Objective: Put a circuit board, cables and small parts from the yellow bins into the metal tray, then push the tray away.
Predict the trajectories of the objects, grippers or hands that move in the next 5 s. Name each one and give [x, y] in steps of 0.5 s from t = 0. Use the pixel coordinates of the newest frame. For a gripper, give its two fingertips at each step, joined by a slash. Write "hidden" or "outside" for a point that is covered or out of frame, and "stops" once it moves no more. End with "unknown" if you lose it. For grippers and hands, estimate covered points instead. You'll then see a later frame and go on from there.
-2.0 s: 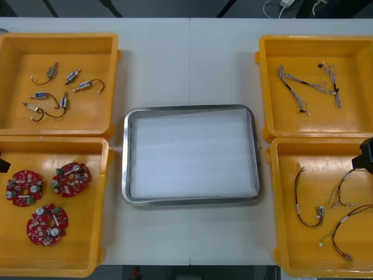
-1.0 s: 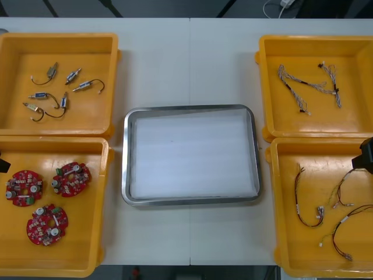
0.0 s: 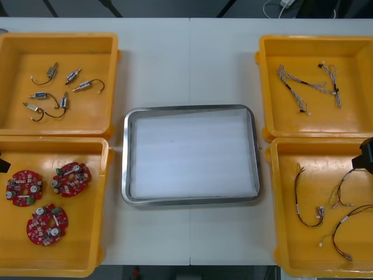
robot's left gripper: [7, 169]/outside [7, 169]/outside [7, 169]/outside [7, 169]/outside [7, 169]/outside [4, 168]/outside [7, 162]/outside [15, 163]/outside [15, 175]/outside [22, 179]/[4, 178] [30, 184]/[12, 183]
robot's right gripper: [353, 165]/outside [353, 165]/outside [353, 165]/outside [353, 165]/outside [353, 165]/outside [355, 167]/outside [359, 155]/outside [345, 161]/[362, 175] [342, 160]/[358, 174] [341, 169]/[357, 183] [335, 173]/[350, 187]

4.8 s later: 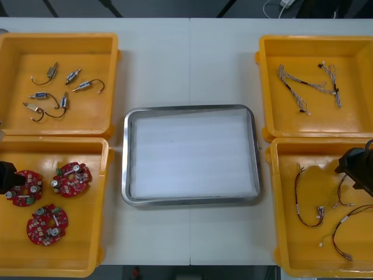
round red circuit board: [24, 188] [24, 188] [24, 188] [24, 188] [25, 188] [26, 187] [22, 178] [16, 167] [13, 168] [39, 168] hidden
red, black and yellow cable: [349, 186] [349, 186] [349, 186] [349, 186] [355, 179] [362, 172] [358, 168] [351, 164] [344, 163] [339, 160] [337, 160]
robot's left gripper: [24, 182]/[6, 181] [37, 186]/[20, 185] [37, 191]/[19, 190] [42, 192]/[25, 191] [46, 192]/[29, 192] [41, 191]/[35, 191] [41, 187]/[36, 187] [30, 176]/[24, 175] [20, 182]/[14, 180] [56, 180]/[50, 180] [82, 171]/[76, 171]
robot's right gripper: [336, 172]/[352, 185] [333, 174]/[348, 187] [336, 178]/[344, 185] [340, 182]/[340, 182] [362, 177]/[363, 177] [372, 162]/[372, 163] [350, 158]/[351, 158] [347, 165]/[347, 165] [342, 164]/[342, 164] [336, 164]/[336, 164] [337, 163]/[337, 163]

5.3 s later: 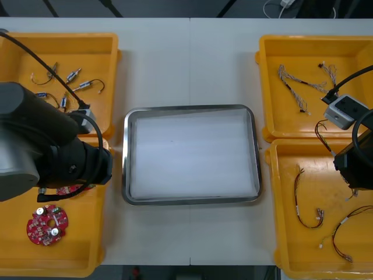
round red circuit board: hidden [117, 163] [138, 166] [146, 169] [150, 171] [155, 172] stops
red, black and yellow cable: [337, 160] [337, 160] [337, 160] [337, 160] [337, 160] [337, 160] [337, 160] [337, 160] [323, 162] [279, 164] [249, 166]
robot's left gripper: [101, 173]/[95, 173] [136, 164]/[130, 164] [157, 166]/[150, 167] [166, 168]/[160, 170] [170, 169]/[164, 171] [171, 170]/[165, 173] [174, 170]/[163, 174] [173, 162]/[154, 169] [143, 119]/[122, 127] [88, 79]/[67, 87] [39, 63]/[18, 72]
robot's right gripper: [336, 164]/[337, 163] [336, 164]/[337, 163] [336, 164]/[337, 163] [336, 164]/[337, 163] [336, 164]/[337, 163] [336, 164]/[337, 163] [336, 164]/[337, 163] [337, 164]/[337, 163] [324, 165]/[325, 164] [282, 166]/[282, 165] [250, 161]/[250, 160]

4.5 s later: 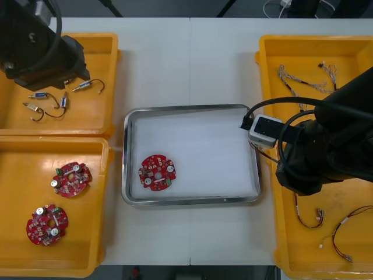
red, black and yellow cable: [279, 164] [249, 166] [225, 169] [220, 174] stops
robot's left gripper: [88, 79]/[67, 87] [39, 63]/[18, 72] [7, 63]/outside [9, 69]/outside [21, 76]/[7, 90] [27, 91]/[12, 103] [30, 97]/[16, 110] [36, 101]/[22, 113] [39, 105]/[25, 116] [36, 111]/[32, 115] [35, 111]/[30, 114]
robot's right gripper: [282, 166]/[282, 165] [250, 161]/[250, 160] [229, 174]/[229, 173] [220, 188]/[218, 170] [232, 184]/[229, 164] [253, 151]/[263, 134] [294, 127]/[314, 120] [327, 111]/[349, 112] [342, 99]/[363, 102] [338, 75]/[358, 78] [346, 68]/[365, 69]

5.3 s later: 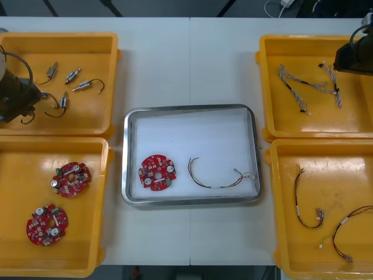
small metal solenoid with wire: [27, 110] [26, 98] [36, 92] [78, 99] [122, 116] [140, 125] [148, 133] [151, 138] stops
grey-white cable bundle: [332, 83] [332, 83] [332, 83] [332, 83] [332, 83] [333, 83] [333, 82] [337, 81] [345, 78] [348, 78] [347, 86]
grey-white cable bundle: [307, 83] [307, 83] [307, 83] [307, 83] [307, 84] [307, 84] [308, 84] [312, 89] [321, 92] [323, 92] [323, 96]
robot's left gripper: [33, 111]/[29, 114] [26, 94]/[20, 97] [45, 90]/[39, 92] [86, 96]/[81, 99] [131, 115]/[126, 117] [146, 124]/[141, 127] [153, 131]/[148, 133] [155, 137]/[151, 139] [160, 135]/[147, 140] [160, 134]/[142, 141] [138, 103]/[120, 114]
robot's right gripper: [335, 69]/[354, 71] [335, 78]/[353, 80] [328, 81]/[345, 83] [328, 85]/[346, 86] [327, 92]/[345, 92] [333, 91]/[336, 91] [334, 89]/[334, 89] [338, 86]/[339, 86] [350, 80]/[350, 80] [351, 78]/[352, 78] [351, 89]/[351, 89]

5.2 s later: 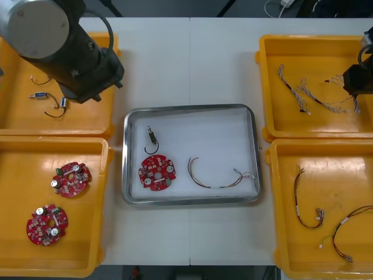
grey-white cable bundle: [346, 91] [345, 98] [343, 104] [343, 104] [343, 104] [344, 105] [346, 105] [346, 104] [350, 93] [328, 94] [290, 104]
robot's left gripper: [120, 88]/[102, 99] [73, 71]/[54, 82] [38, 67]/[21, 78] [25, 66]/[10, 79] [23, 60]/[15, 76] [26, 76]/[20, 93] [33, 81]/[27, 97] [45, 89]/[38, 104] [46, 89]/[39, 105] [45, 90]/[38, 105] [44, 96]/[40, 104]
robot's right gripper: [350, 94]/[351, 94] [349, 105]/[350, 105] [339, 107]/[357, 107] [341, 99]/[360, 98] [340, 103]/[358, 101] [339, 107]/[355, 106] [346, 107]/[346, 107] [346, 104]/[346, 104] [356, 99]/[356, 99] [337, 84]/[337, 84] [294, 94]/[294, 94]

